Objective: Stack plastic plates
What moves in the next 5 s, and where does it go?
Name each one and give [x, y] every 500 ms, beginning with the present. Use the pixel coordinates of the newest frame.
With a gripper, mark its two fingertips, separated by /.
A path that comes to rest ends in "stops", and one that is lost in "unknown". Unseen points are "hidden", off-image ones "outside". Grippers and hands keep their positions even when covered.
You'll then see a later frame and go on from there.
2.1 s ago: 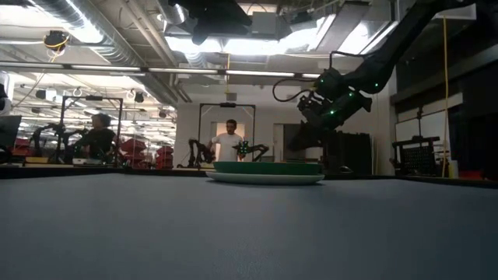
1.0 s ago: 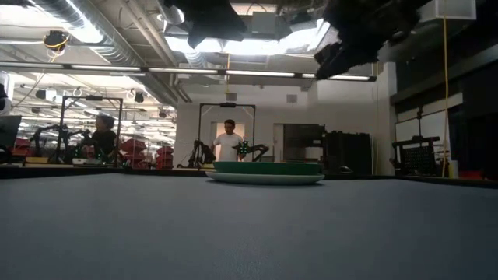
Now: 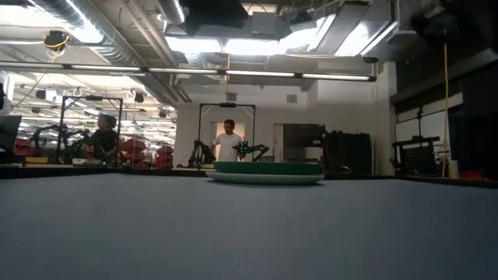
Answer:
robot's left gripper: [242, 30]/[245, 23] [242, 24]/[245, 16] [242, 24]/[245, 16] [242, 26]/[245, 19] [242, 26]/[245, 19] [242, 26]/[245, 19] [242, 25]/[244, 18] outside outside [160, 33]/[157, 26] [136, 57]/[133, 50]
robot's right gripper: outside outside outside outside outside outside outside outside outside outside [365, 79]/[365, 79]

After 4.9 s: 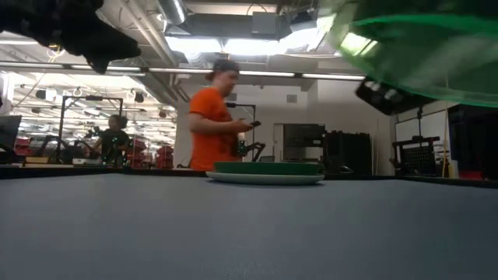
translucent light green plastic plate: [424, 48] [296, 48] [283, 79] [272, 110] [268, 139] [268, 155] [269, 158] [270, 159] [274, 163] hidden hidden
robot's left gripper: [140, 58]/[137, 52] [126, 51]/[122, 46] [123, 62]/[119, 57] [125, 75]/[121, 70] [124, 75]/[121, 70] [124, 75]/[120, 70] [124, 75]/[120, 70] [124, 75]/[120, 70] [123, 74]/[119, 69] [123, 68]/[118, 62] [123, 68]/[118, 63]
robot's right gripper: [391, 84]/[391, 84] [298, 66]/[298, 66] [287, 84]/[287, 84] [286, 105]/[286, 105] [286, 138]/[286, 138] [290, 150]/[290, 150] [294, 154]/[294, 154] [294, 154]/[294, 154] [292, 153]/[296, 155] [292, 153]/[296, 156] [297, 146]/[301, 148]

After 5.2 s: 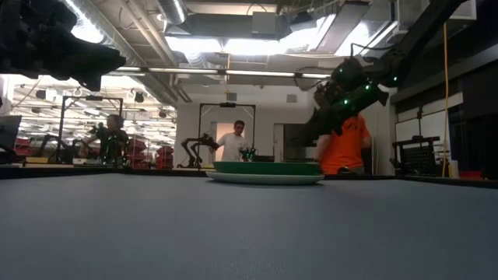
robot's right gripper: [299, 134]/[301, 136] [301, 83]/[301, 87] [299, 41]/[297, 45] outside/[315, 1] outside [402, 25]/[396, 27] [401, 48]/[396, 48] [393, 54]/[389, 54] [393, 70]/[388, 69] [393, 77]/[388, 77] [393, 78]/[388, 77]

